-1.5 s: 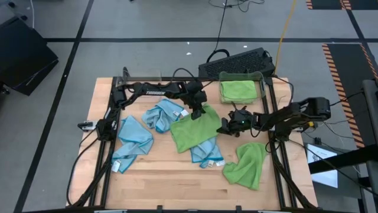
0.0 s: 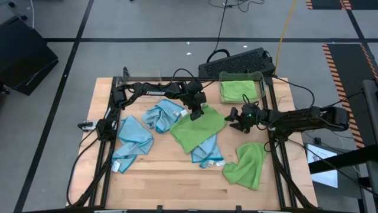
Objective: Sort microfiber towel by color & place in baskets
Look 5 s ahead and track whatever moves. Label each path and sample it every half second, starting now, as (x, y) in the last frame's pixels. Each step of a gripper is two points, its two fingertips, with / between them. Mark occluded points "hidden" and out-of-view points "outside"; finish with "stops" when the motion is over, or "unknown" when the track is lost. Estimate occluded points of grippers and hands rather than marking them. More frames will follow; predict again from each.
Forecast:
robot's left gripper: (203, 113)/(203, 114) (204, 113)/(204, 113) (203, 112)/(203, 113) (202, 110)/(202, 110) (191, 128)/(191, 128) (189, 125)/(189, 125) (190, 119)/(191, 119) (188, 113)/(188, 114) (185, 103)/(189, 107) (184, 94)/(187, 100) (194, 97)/(194, 104)
robot's right gripper: (225, 118)/(230, 124) (221, 118)/(225, 122) (223, 119)/(223, 119) (218, 111)/(218, 111) (215, 117)/(215, 117) (214, 119)/(214, 119) (209, 109)/(209, 109) (205, 107)/(205, 106) (206, 103)/(206, 103) stops

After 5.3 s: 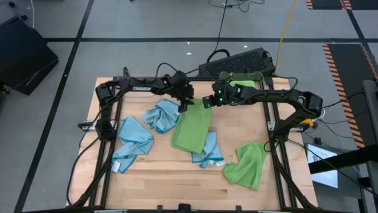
robot's left gripper: (194, 100)/(194, 104) (189, 99)/(189, 100) (185, 96)/(186, 98) (184, 87)/(187, 91) (171, 129)/(174, 132) (163, 134)/(170, 136) (165, 130)/(174, 130) (169, 127)/(176, 125) (171, 132)/(177, 131) (174, 135)/(180, 134) (174, 135)/(179, 134)
robot's right gripper: (207, 101)/(207, 101) (206, 99)/(209, 99) (207, 104)/(213, 103) (203, 97)/(208, 98) (204, 114)/(209, 114) (205, 118)/(210, 119) (214, 127)/(217, 127) (227, 130)/(228, 127) (235, 132)/(237, 129) (230, 125)/(232, 123) (229, 119)/(231, 118)

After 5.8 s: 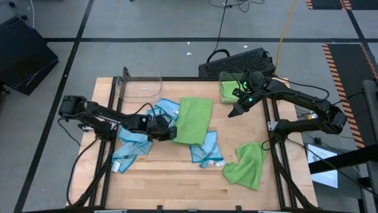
robot's left gripper: (173, 138)/(173, 138) (169, 139)/(169, 139) (166, 142)/(172, 142) (176, 138)/(178, 139) (170, 131)/(174, 135) (171, 129)/(174, 132) (171, 130)/(174, 133) (171, 130)/(174, 133) (171, 130)/(174, 133) (171, 132)/(174, 135) (173, 133)/(177, 144)
robot's right gripper: (228, 116)/(230, 115) (227, 115)/(229, 115) (226, 116)/(229, 115) (217, 128)/(217, 124) (205, 145)/(202, 138) (197, 149)/(194, 144) (199, 150)/(196, 144) (197, 151)/(193, 143) (195, 147)/(193, 141) (193, 144)/(193, 144) (194, 133)/(194, 133)

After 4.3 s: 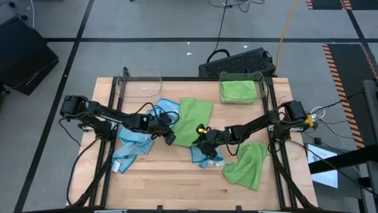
green microfiber towel: (192, 122) (192, 120) (193, 118) (193, 115) (193, 116) (192, 116) (191, 113) (190, 109) (190, 111) (191, 122) (191, 123)
robot's left gripper: (171, 130)/(174, 133) (174, 137)/(177, 145) (175, 131)/(180, 143) (176, 130)/(179, 138) (180, 131)/(181, 131) (182, 129)/(182, 129) (172, 99)/(172, 99) (174, 94)/(174, 94) (173, 124)/(173, 124) (176, 140)/(176, 140) (178, 130)/(178, 130)
robot's right gripper: (193, 145)/(193, 143) (194, 140)/(194, 140) (195, 127)/(195, 127) (197, 118)/(197, 118) (197, 116)/(197, 116) (202, 109)/(202, 109) (197, 83)/(197, 83) (200, 77)/(200, 77) (206, 113)/(206, 113) (208, 129)/(208, 129) (207, 118)/(207, 118)

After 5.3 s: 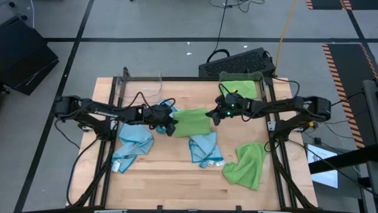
robot's left gripper: (177, 122)/(178, 123) (177, 119)/(177, 119) (175, 115)/(176, 115) (173, 110)/(178, 114) (168, 111)/(173, 114) (164, 119)/(171, 122) (162, 113)/(169, 115) stops
robot's right gripper: (207, 113)/(207, 113) (206, 110)/(206, 110) (207, 109)/(207, 108) (206, 113)/(207, 112) (204, 113)/(206, 113) (198, 88)/(202, 88) (191, 92)/(195, 92) (191, 100)/(196, 100) (190, 103)/(195, 103) stops

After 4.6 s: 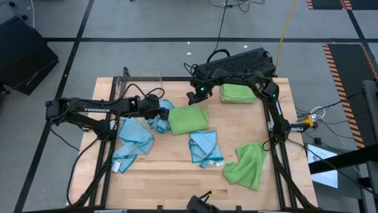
robot's left gripper: (161, 111)/(169, 113) (161, 111)/(168, 114) (160, 110)/(168, 113) (160, 109)/(167, 112) (160, 109)/(167, 112) (161, 109)/(168, 113) (161, 110)/(168, 114) (166, 111)/(172, 114) (180, 105)/(182, 109) (185, 118)/(185, 120) (192, 120)/(192, 121)
robot's right gripper: (189, 104)/(195, 103) (190, 106)/(197, 103) (192, 108)/(196, 106) (194, 108)/(194, 108) (195, 104)/(195, 104) (199, 111)/(199, 111) (202, 109)/(202, 109) (209, 107)/(213, 104) (213, 115)/(218, 114) (209, 121)/(217, 121) (206, 121)/(214, 121)

